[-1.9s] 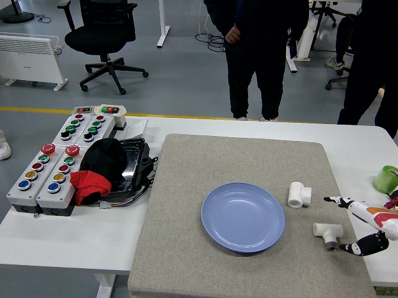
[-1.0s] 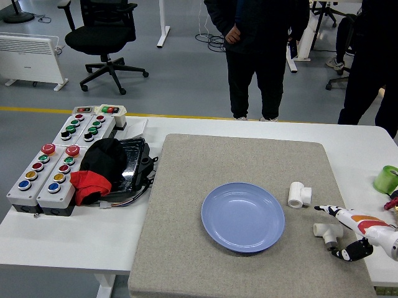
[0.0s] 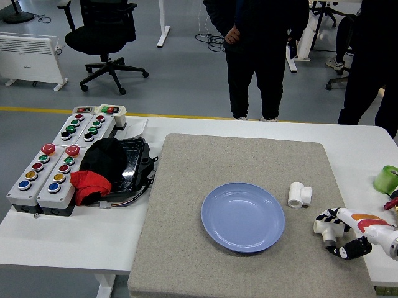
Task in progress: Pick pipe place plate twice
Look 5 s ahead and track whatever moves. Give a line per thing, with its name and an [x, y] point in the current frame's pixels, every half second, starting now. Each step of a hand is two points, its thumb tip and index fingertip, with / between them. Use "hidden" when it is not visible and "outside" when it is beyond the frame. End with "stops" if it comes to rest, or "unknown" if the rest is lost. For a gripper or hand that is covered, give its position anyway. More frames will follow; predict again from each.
white tee pipe fitting with protruding metal thread: [328, 233] [299, 210] [259, 197] [223, 203] [221, 212] stops
white and black robot hand: [327, 248]/[317, 219] [298, 226]/[288, 196] [259, 214]/[247, 184] [224, 219]/[211, 192] [223, 226]/[208, 199] [238, 200]/[221, 165] [292, 194]/[280, 160] [301, 203]/[290, 168] [300, 208]/[290, 177] [299, 206]/[290, 183] [301, 204]/[292, 185]

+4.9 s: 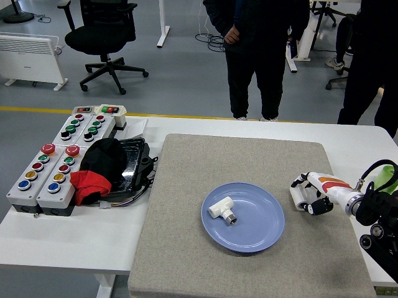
white tee pipe fitting with wide socket: [302, 197] [301, 198] [300, 196] [296, 187] [280, 188] [260, 208] [251, 216] [254, 217] [260, 217] stops
white and black robot hand: [300, 205]/[292, 186] [305, 203]/[291, 183] [307, 199]/[291, 180] [304, 191]/[288, 173] [290, 192]/[271, 174] [271, 210]/[249, 195] [260, 213]/[240, 196] [258, 206]/[238, 184] [260, 180]/[245, 151] [287, 143]/[286, 112] [327, 122]/[330, 106]

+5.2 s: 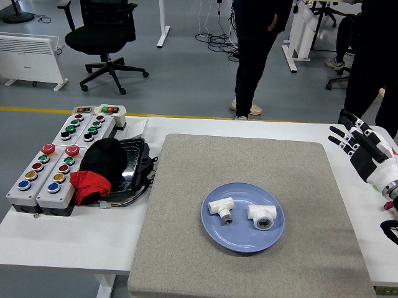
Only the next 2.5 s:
white and black robot hand: [343, 119]/[343, 112] [358, 134]/[361, 126] [380, 149]/[369, 133] [386, 156]/[375, 138] [378, 173]/[368, 151] [368, 189]/[360, 163]

